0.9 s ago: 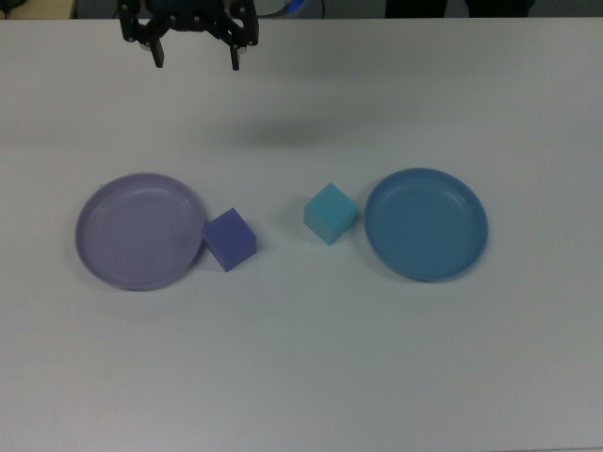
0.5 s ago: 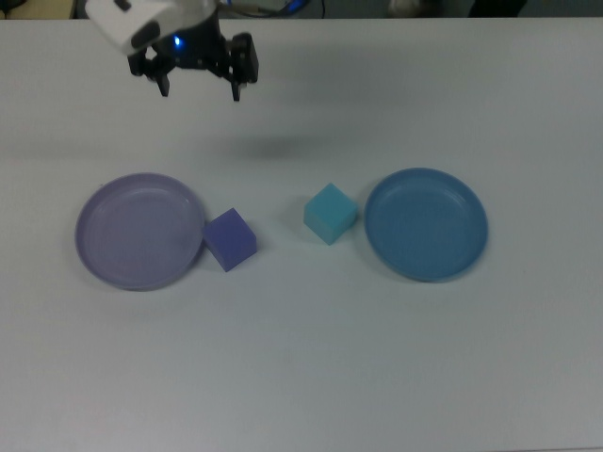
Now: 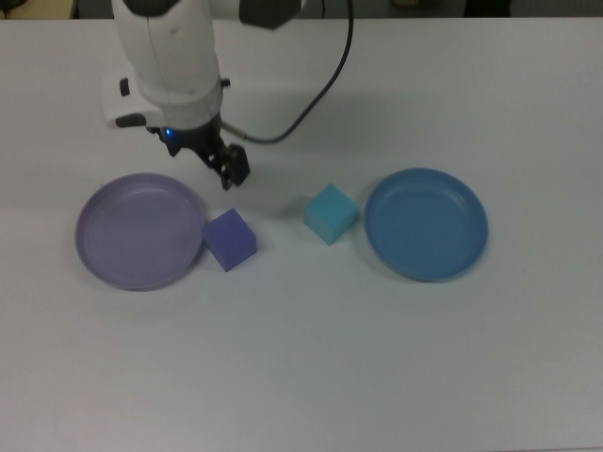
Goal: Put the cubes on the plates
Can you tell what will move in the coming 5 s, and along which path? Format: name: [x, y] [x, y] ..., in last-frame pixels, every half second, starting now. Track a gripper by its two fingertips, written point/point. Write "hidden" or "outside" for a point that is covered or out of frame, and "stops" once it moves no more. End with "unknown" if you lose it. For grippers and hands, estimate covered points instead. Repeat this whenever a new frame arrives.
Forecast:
purple cube: [230, 239] [236, 240] [240, 245] [235, 248] [231, 256] [164, 237] [146, 227] stops
gripper: [178, 153]/[227, 182] [213, 210]/[241, 252] [224, 221]/[251, 264] [234, 225]/[261, 266] [237, 244]/[257, 272] [179, 228]/[195, 259] [143, 200]/[161, 240] [190, 180]/[230, 219] [275, 189]/[323, 220] [317, 208]/[360, 241] [310, 200]/[353, 234]

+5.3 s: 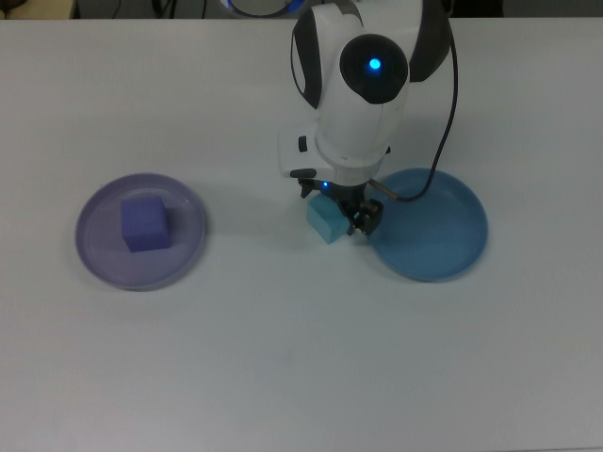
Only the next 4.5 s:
teal cube: [332, 215] [326, 212] [322, 209] [374, 204] [404, 206] [408, 209] stops
gripper: [309, 196]/[352, 230] [309, 197]/[342, 224] [304, 199]/[335, 216] [365, 195]/[400, 197] [390, 206]/[433, 206] [366, 165]/[429, 170] [242, 91]/[309, 95] [196, 51]/[265, 60] [191, 37]/[260, 48] [189, 40]/[258, 51]

